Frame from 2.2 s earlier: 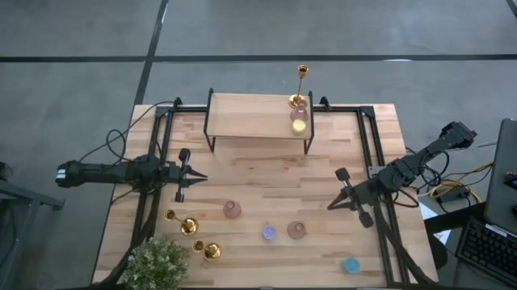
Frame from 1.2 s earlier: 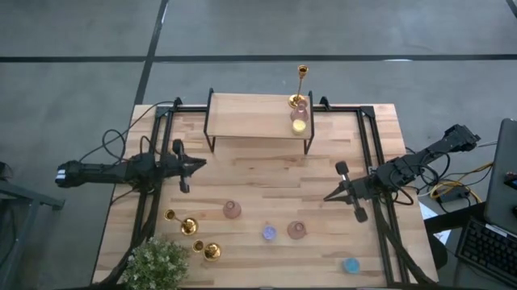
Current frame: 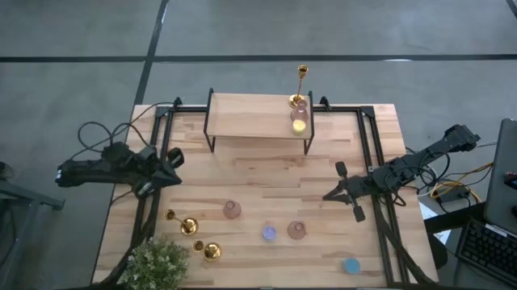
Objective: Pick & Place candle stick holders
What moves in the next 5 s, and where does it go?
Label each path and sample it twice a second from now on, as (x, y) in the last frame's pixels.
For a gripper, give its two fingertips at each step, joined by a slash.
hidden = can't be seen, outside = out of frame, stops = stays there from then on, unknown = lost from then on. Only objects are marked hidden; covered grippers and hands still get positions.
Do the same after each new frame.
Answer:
robot's left gripper: (182, 180)/(182, 181) (169, 200)/(169, 200) (178, 190)/(178, 190) (191, 184)/(186, 189) (195, 190)/(189, 197) (197, 212)/(192, 220) (198, 229)/(193, 236) (199, 243)/(194, 250) (199, 240)/(194, 247) (193, 233)/(188, 240) (199, 241)/(195, 246)

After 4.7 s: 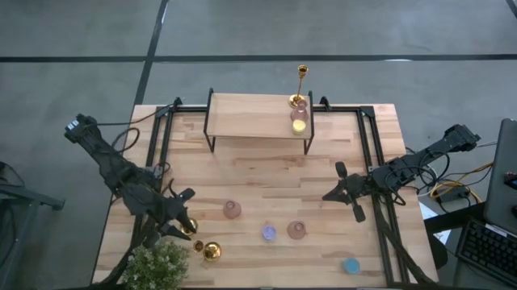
gold candlestick holder: (182, 222) (182, 222) (182, 222) (182, 222) (182, 222) (182, 222) (182, 222) (182, 222) (182, 222) (185, 216) (191, 198)
robot's left gripper: (193, 233)/(188, 240) (199, 243)/(194, 248) (186, 226)/(183, 231) (166, 201)/(165, 206) (159, 208)/(159, 212) (168, 219)/(168, 224) (171, 223)/(171, 228) (177, 224)/(177, 228) (180, 221)/(180, 226) (183, 218)/(183, 219) (185, 201)/(185, 202)

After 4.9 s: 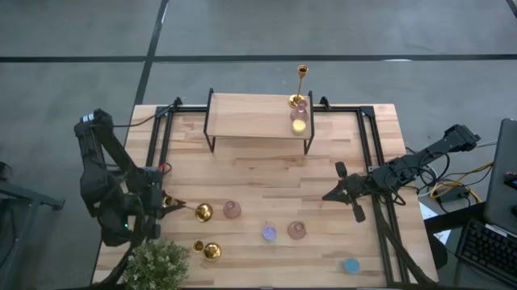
gold candlestick holder: (189, 208) (199, 160) (217, 115) (242, 97) (257, 86) (266, 80) (271, 79) (271, 80) (272, 82) stops
robot's left gripper: (184, 206)/(184, 208) (192, 154)/(193, 155) (207, 103)/(208, 103) (235, 82)/(236, 83) (252, 68)/(253, 69) (266, 66)/(267, 66) (269, 66)/(269, 66) (270, 67)/(271, 68) (270, 69)/(272, 70) (267, 72)/(272, 76) (255, 98)/(258, 103)

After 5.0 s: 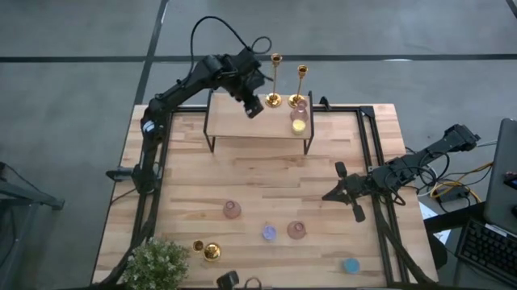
gold candlestick holder: (208, 250) (208, 250) (208, 250) (208, 250) (208, 250) (208, 250) (208, 249) (210, 245) (215, 239) (226, 215) (234, 145)
robot's left gripper: (255, 98)/(258, 103) (248, 124)/(248, 132) (229, 166)/(229, 174) (204, 193)/(203, 201) (200, 217)/(198, 225) (199, 240)/(196, 248) (206, 248)/(202, 255) (210, 244)/(206, 252) (213, 242)/(212, 243) (221, 215)/(221, 217) (225, 136)/(226, 138)

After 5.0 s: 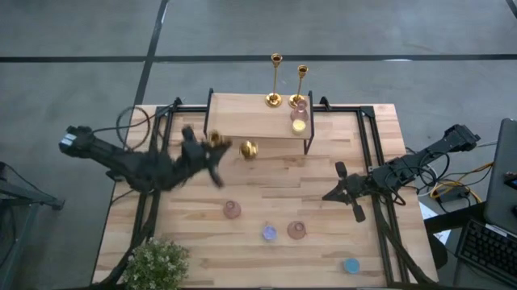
gold candlestick holder: (234, 145) (226, 91) (232, 76) (238, 76) (243, 78) (244, 80) (246, 84) stops
robot's left gripper: (225, 136)/(226, 138) (217, 72)/(218, 73) (229, 64)/(230, 64) (242, 64)/(243, 65) (242, 66)/(244, 67) (245, 73)/(246, 73) (240, 74)/(246, 77) (234, 96)/(240, 102) (234, 147)/(238, 155) (224, 192)/(225, 200) (225, 202)/(225, 210)

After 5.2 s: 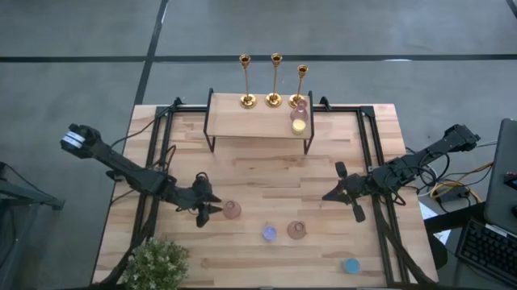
pink glass candle holder: (232, 209) (233, 209) (242, 212) (247, 213) (248, 213) (248, 208) (248, 202) (257, 173) (269, 138) (269, 115) (271, 108)
robot's left gripper: (224, 204)/(224, 211) (230, 207)/(231, 215) (242, 208)/(244, 216) (248, 210)/(250, 218) (249, 206)/(252, 219) (253, 204)/(256, 216) (253, 199)/(256, 208) (261, 171)/(266, 179) (272, 130)/(278, 136) (266, 101)/(274, 105) (270, 97)/(277, 101)

